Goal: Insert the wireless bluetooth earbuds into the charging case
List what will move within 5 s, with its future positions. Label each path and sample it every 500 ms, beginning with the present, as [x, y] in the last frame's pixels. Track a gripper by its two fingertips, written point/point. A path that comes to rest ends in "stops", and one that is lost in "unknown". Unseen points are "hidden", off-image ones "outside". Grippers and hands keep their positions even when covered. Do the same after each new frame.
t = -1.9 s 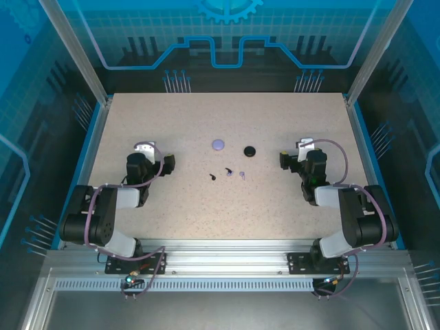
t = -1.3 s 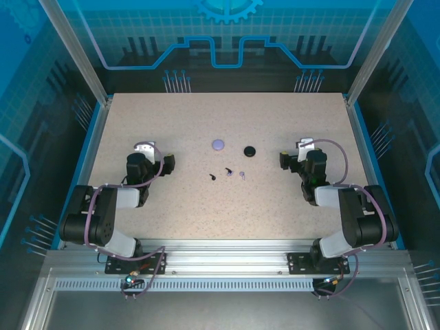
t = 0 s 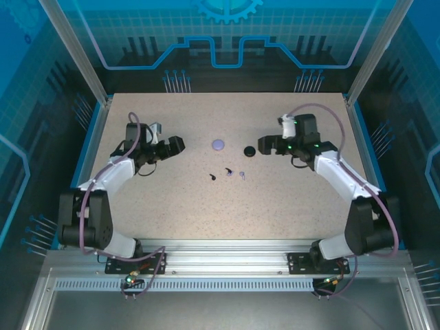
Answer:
robot's left gripper: [165, 153]/[183, 145] [191, 151]/[204, 144] [199, 146]/[209, 140] [205, 149]/[214, 143] [207, 149]/[215, 144] [207, 146]/[215, 141] [209, 145]/[216, 139] [212, 144]/[217, 139] [215, 145]/[219, 141] [215, 147]/[218, 144] [213, 128]/[215, 127]
robot's right gripper: [261, 143]/[281, 142] [229, 146]/[240, 145] [224, 145]/[229, 146] [222, 147]/[227, 148] [221, 148]/[226, 149] [219, 147]/[224, 149] [221, 146]/[225, 147] [221, 145]/[224, 146] [221, 146]/[223, 147] [223, 145]/[227, 147] [239, 130]/[246, 129]

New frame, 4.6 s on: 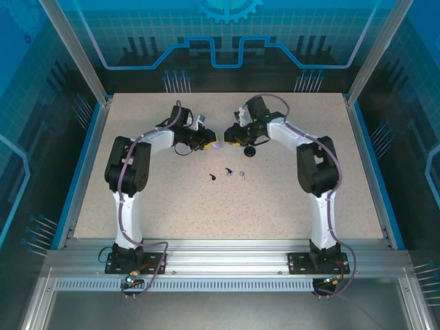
purple charging case: [217, 144] [220, 141] [223, 139] [225, 139] [227, 141] [229, 140] [232, 138] [230, 138] [228, 136] [229, 138] [230, 148]
robot's left gripper: [215, 144]/[217, 141] [213, 128]/[215, 127] [224, 133]/[225, 135] [227, 137]/[228, 140] [228, 139]/[229, 141] [227, 135]/[230, 142] [227, 134]/[229, 141] [229, 138]/[230, 144] [230, 140]/[230, 142] [229, 141]/[230, 143] [231, 149]/[231, 153]
robot's right gripper: [224, 141]/[229, 143] [240, 130]/[246, 129] [236, 144]/[237, 139] [232, 146]/[232, 142] [231, 145]/[231, 142] [233, 144]/[233, 142] [239, 140]/[239, 138] [238, 140]/[238, 138] [236, 138]/[236, 137] [239, 141]/[241, 135] [245, 156]/[250, 144]

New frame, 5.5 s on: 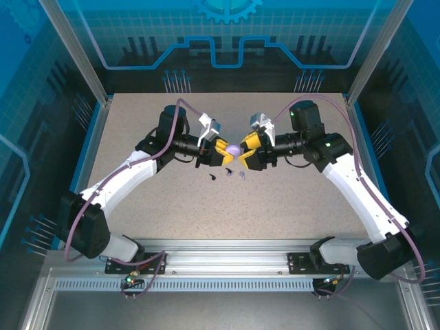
purple charging case: [232, 152] [234, 153] [232, 154] [232, 156] [233, 155] [222, 154] [217, 165] [214, 167] stops
robot's left gripper: [234, 154]/[233, 158] [235, 155]/[235, 158] [234, 155]/[234, 159] [232, 160]/[232, 164] [232, 158]/[232, 163] [222, 158]/[223, 161] [217, 168]/[218, 171] [215, 171]/[216, 174] stops
robot's right gripper: [239, 159]/[242, 147] [236, 154]/[239, 142] [235, 152]/[239, 142] [237, 148]/[241, 138] [244, 138]/[253, 129] [254, 149]/[266, 146] [248, 170]/[258, 167] [240, 176]/[249, 174] stops

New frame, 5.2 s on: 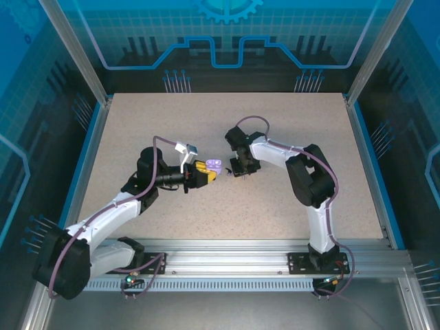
purple charging case: [213, 167] [213, 167] [212, 167] [212, 164] [212, 162] [215, 163] [223, 162] [226, 158] stops
robot's left gripper: [214, 170]/[215, 173] [214, 171]/[215, 174] [213, 170]/[214, 173] [212, 168]/[214, 171] [213, 165]/[215, 167] [215, 168]/[217, 169] [224, 166]/[226, 168] [229, 160]/[230, 163] stops
robot's right gripper: [239, 174]/[246, 172] [239, 174]/[244, 173] [241, 174]/[245, 173] [246, 171]/[250, 170] [244, 162]/[248, 162] [241, 152]/[244, 152] [233, 144]/[237, 144] [226, 145]/[230, 144] stops

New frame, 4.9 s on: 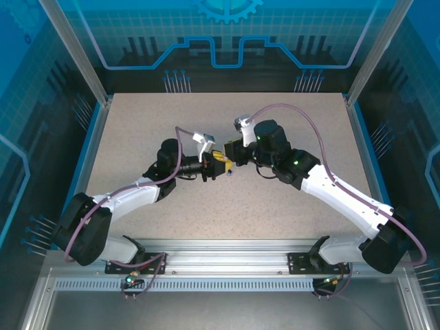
purple charging case: [226, 157] [225, 156] [225, 156] [224, 156] [219, 158] [216, 159] [213, 162] [211, 165] stops
purple earbud: hidden hidden hidden hidden hidden [219, 158] [217, 161] [214, 164] stops
robot's left gripper: [230, 159]/[232, 162] [231, 158]/[232, 161] [231, 158]/[232, 160] [231, 157]/[232, 160] [228, 159]/[229, 161] [215, 165]/[216, 168] [212, 168]/[214, 171] stops
robot's right gripper: [225, 146]/[229, 144] [226, 147]/[230, 145] [225, 149]/[229, 146] [223, 150]/[232, 146] [238, 144]/[250, 141] [245, 155]/[257, 153] [237, 170]/[242, 169] [232, 170]/[234, 169] stops

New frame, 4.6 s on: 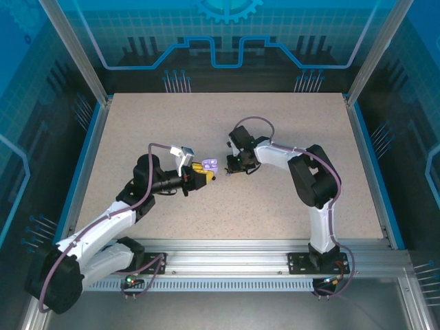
robot's right gripper: [232, 169]/[234, 169] [231, 171]/[233, 171] [228, 176]/[231, 175] [224, 175]/[229, 173] [223, 177]/[229, 174] [224, 175]/[230, 173] [228, 174]/[236, 172] [228, 172]/[236, 170] [220, 173]/[226, 171] [219, 177]/[225, 174] [219, 177]/[224, 175]

